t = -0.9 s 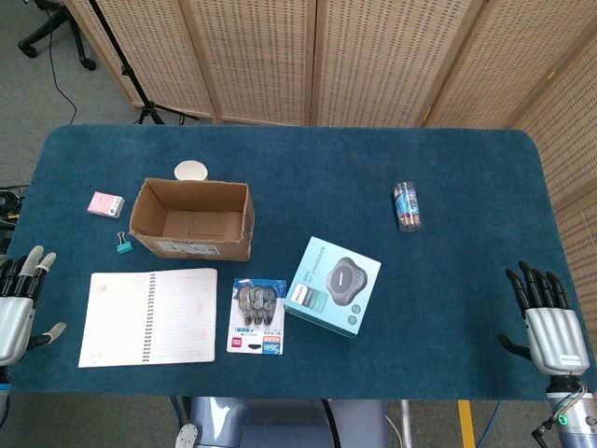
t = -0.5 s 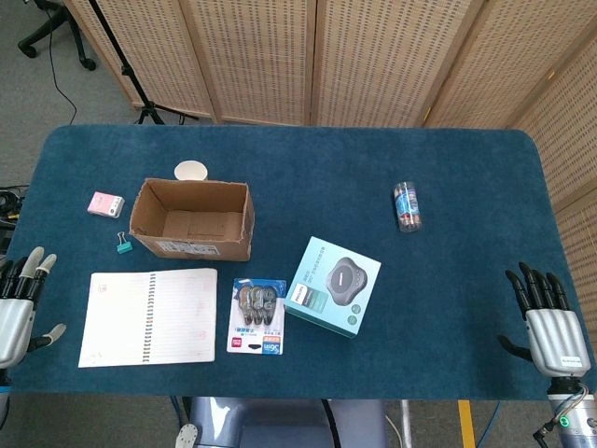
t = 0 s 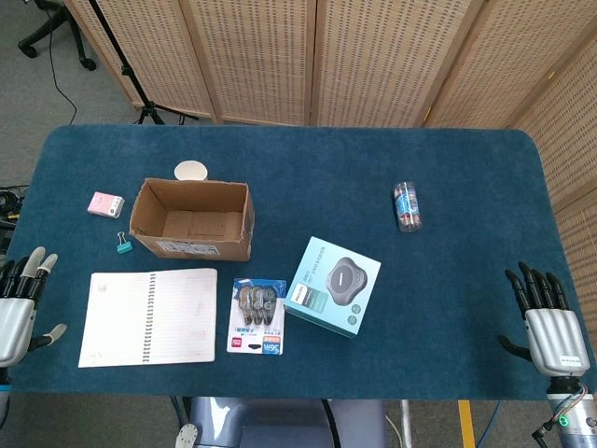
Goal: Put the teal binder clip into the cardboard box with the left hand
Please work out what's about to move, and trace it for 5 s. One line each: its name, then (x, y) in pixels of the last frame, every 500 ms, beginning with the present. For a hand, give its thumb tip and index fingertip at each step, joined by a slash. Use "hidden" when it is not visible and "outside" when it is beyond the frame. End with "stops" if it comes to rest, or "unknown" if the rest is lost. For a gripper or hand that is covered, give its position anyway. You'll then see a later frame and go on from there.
left robot hand: (64, 327)/(56, 256) (64, 327)/(56, 256) (61, 319)/(55, 253) (61, 304)/(60, 256) (72, 284)/(74, 250) (80, 274)/(82, 244) (90, 267)/(91, 240) (101, 262)/(103, 236) (112, 260)/(113, 236) (120, 259)/(121, 237) (121, 258)/(122, 239)
right robot hand: (498, 337)/(506, 272) (497, 337)/(506, 272) (497, 337)/(503, 272) (495, 338)/(500, 272) (493, 338)/(497, 273) (492, 338)/(496, 273) (490, 337)/(493, 273) (488, 336)/(490, 271) stops

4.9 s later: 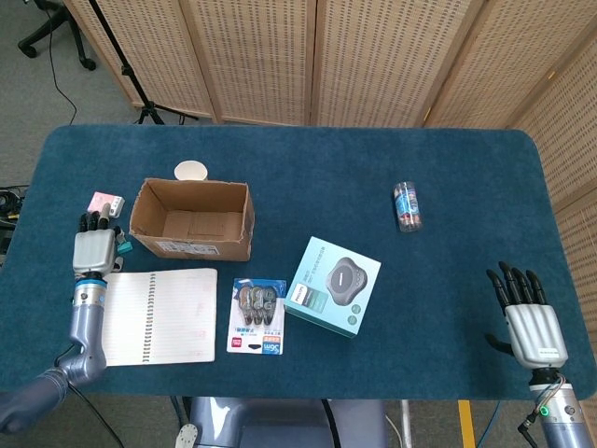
teal binder clip: (124, 245) (124, 245) (123, 242) (120, 237) (114, 226) (106, 214) (130, 212) (174, 224) (219, 230) (236, 231) (236, 231)
left robot hand: (121, 259)/(122, 239) (121, 257)/(122, 242) (119, 252)/(120, 240) (116, 247)/(117, 235) (108, 237)/(110, 224) (100, 225)/(102, 212) (123, 224)/(125, 211) (144, 222)/(145, 195) (140, 230)/(137, 185) (117, 278)/(112, 215) (102, 320)/(99, 250)

